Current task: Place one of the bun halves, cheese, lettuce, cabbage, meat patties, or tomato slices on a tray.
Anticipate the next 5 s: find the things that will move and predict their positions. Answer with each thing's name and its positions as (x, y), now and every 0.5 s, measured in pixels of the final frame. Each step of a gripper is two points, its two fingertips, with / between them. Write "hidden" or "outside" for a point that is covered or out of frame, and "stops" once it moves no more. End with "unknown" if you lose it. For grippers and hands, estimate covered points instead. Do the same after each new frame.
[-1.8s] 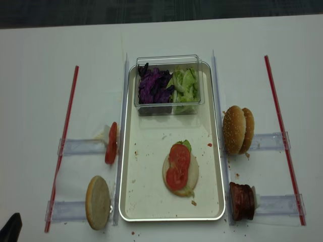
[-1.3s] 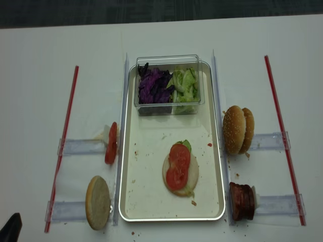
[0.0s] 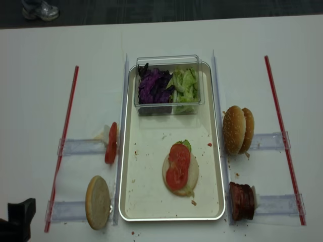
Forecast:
black robot gripper: (0, 202)/(32, 199) (0, 187)/(37, 176) (9, 158)/(48, 143) (32, 106)/(69, 99) (56, 54)/(89, 54) (70, 62)/(100, 63) (76, 65)/(105, 66) (91, 67)/(119, 70) (115, 67)/(140, 73) (138, 69)/(161, 75) (145, 77)/(167, 82)

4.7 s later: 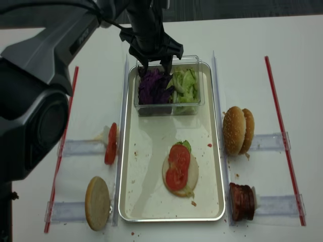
purple cabbage strip: (151, 84) (151, 85) (151, 86) (152, 86) (152, 86) (152, 86) (152, 84) (150, 79) (149, 73) (149, 71) (148, 69)
black robot gripper: (145, 71)/(168, 76) (145, 82)/(166, 86) (146, 87)/(165, 92) (149, 89)/(161, 91) (152, 89)/(156, 91) (152, 89)/(155, 90) (152, 86)/(155, 87) (151, 76)/(154, 77) (151, 68)/(154, 69) (151, 65)/(154, 66) (151, 62)/(154, 63)

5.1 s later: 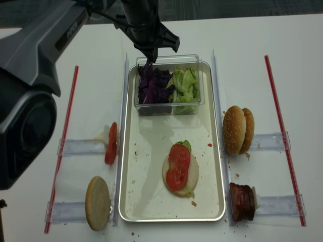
purple cabbage strip: (148, 69) (158, 83) (168, 98) (180, 114) (182, 131) (178, 143) (174, 162) (176, 171) (178, 174) stops
black robot gripper: (151, 62)/(154, 63) (161, 75)/(165, 76) (172, 88)/(176, 89) (183, 104)/(187, 106) (183, 123)/(187, 125) (178, 138)/(182, 140) (175, 154)/(179, 155) (176, 161)/(180, 163) (178, 165)/(182, 166) (173, 163)/(184, 171) (167, 161)/(186, 177)

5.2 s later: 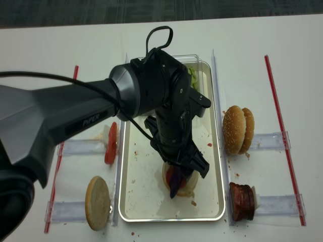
black robot gripper: (164, 159)/(187, 180) (162, 152)/(186, 172) (165, 145)/(189, 161) (160, 137)/(185, 151) (135, 115)/(160, 124) (98, 93)/(123, 97) (68, 84)/(94, 85) (60, 80)/(87, 80) (54, 76)/(83, 76) (34, 112)/(66, 112) (0, 156)/(33, 150)

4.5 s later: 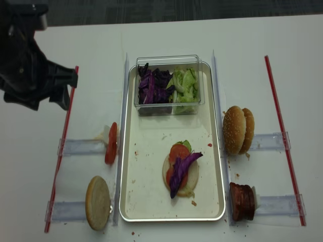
black robot gripper: (36, 110)/(67, 110) (0, 155)/(33, 149) (0, 179)/(23, 176) (0, 204)/(13, 202) (0, 223)/(4, 221) (0, 230)/(15, 229) (0, 226)/(17, 225) (0, 221)/(17, 220) (0, 218)/(17, 217) stops

